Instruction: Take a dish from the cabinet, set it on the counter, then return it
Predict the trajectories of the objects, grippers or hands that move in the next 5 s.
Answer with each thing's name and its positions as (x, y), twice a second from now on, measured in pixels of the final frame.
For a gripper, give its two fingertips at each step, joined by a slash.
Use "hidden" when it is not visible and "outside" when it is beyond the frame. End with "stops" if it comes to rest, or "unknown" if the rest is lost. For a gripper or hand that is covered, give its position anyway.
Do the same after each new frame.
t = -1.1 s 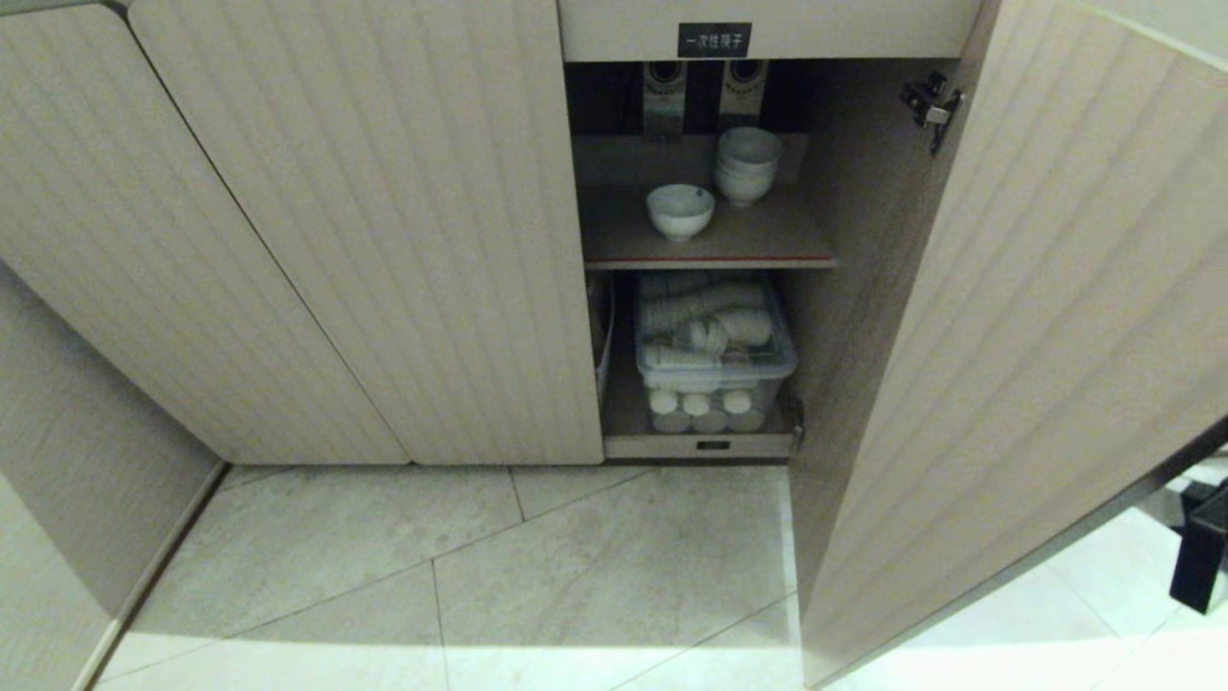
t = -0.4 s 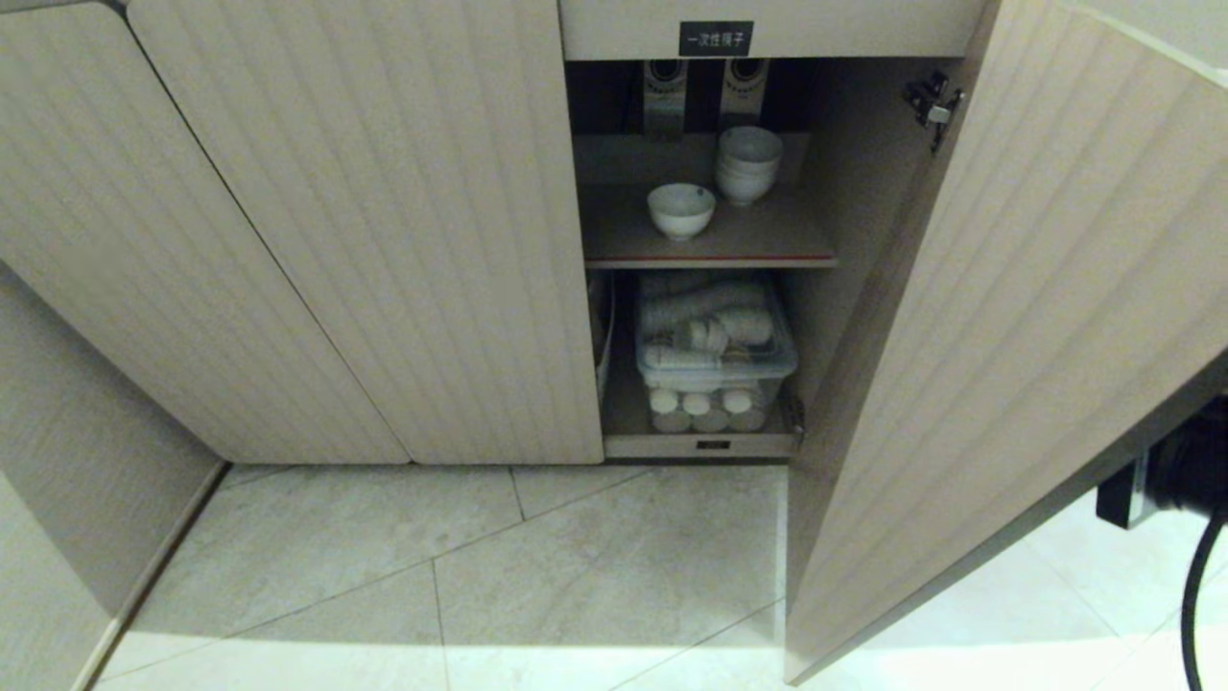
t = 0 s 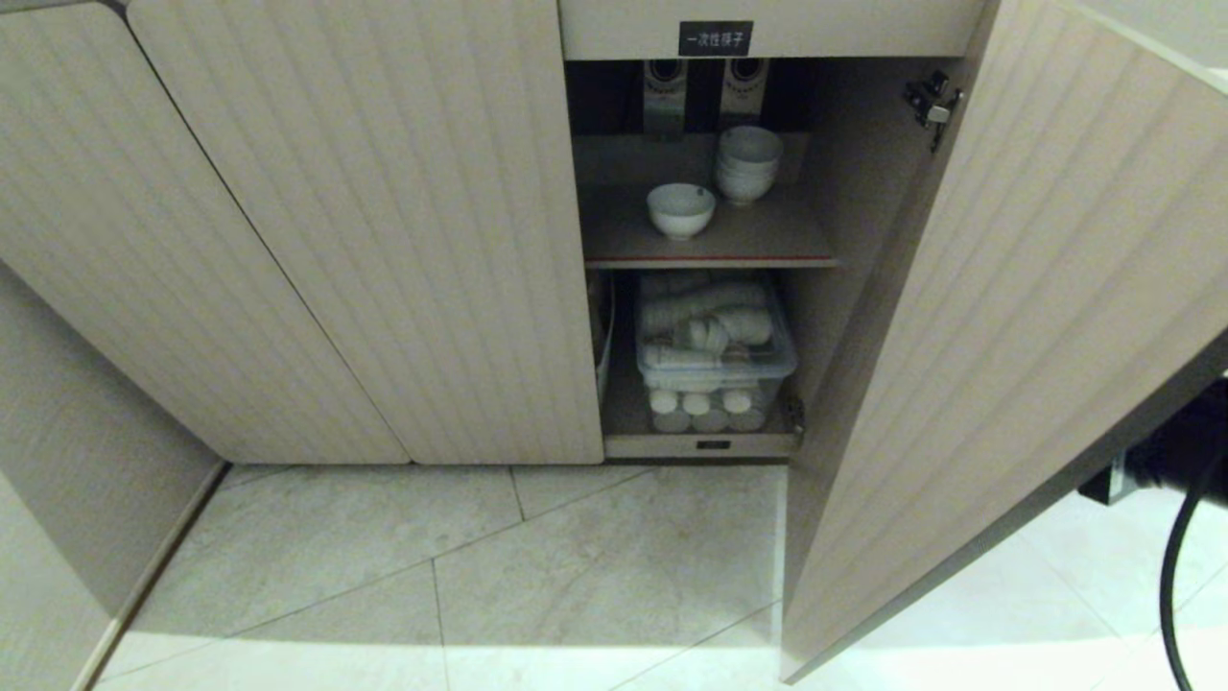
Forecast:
beige ribbed cabinet door: (1030, 322) (1029, 322) (1015, 315) (990, 302) (958, 291) (895, 272) (828, 251) (765, 232) (764, 226) (763, 219) (760, 214)
robot's right gripper: (1002, 391)/(1006, 390) (1005, 361)/(1009, 360) (990, 324)/(993, 324) (971, 298)/(975, 298) (951, 288)/(955, 289) (895, 281)/(899, 283) (802, 236)/(806, 238) (743, 170)/(746, 172) (849, 81)/(852, 83) (1078, 158)/(1083, 159) outside

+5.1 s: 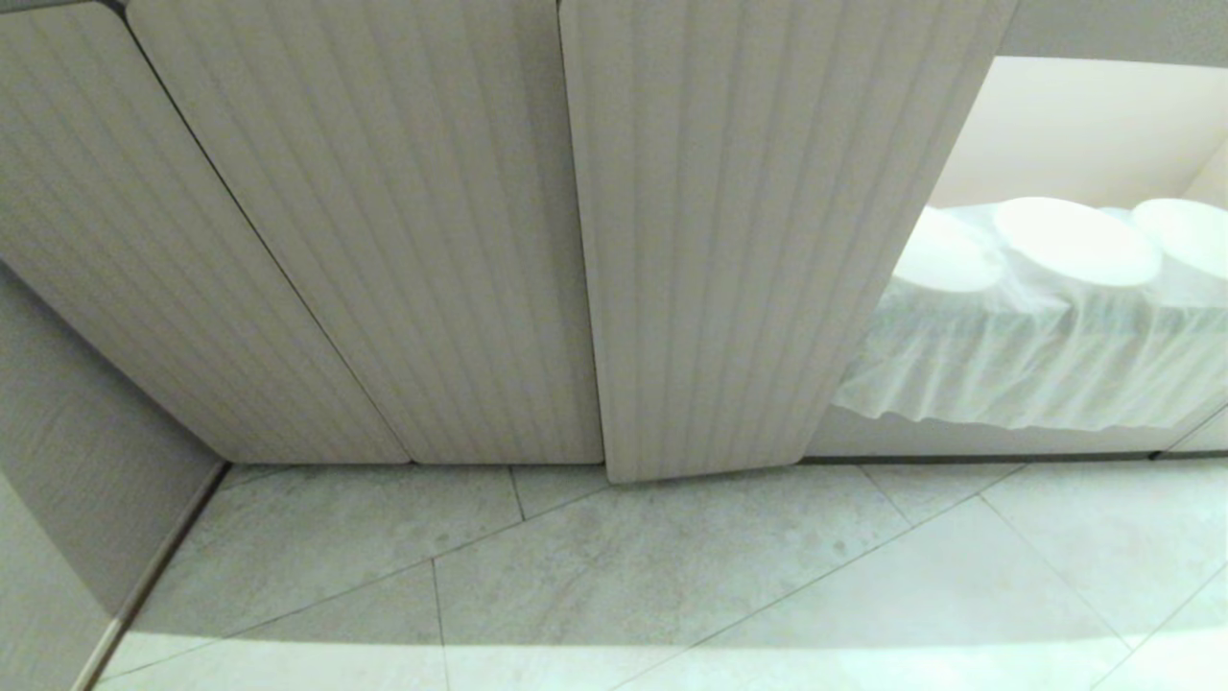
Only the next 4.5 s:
robot's right gripper: outside outside (1226, 665)/outside outside outside stops

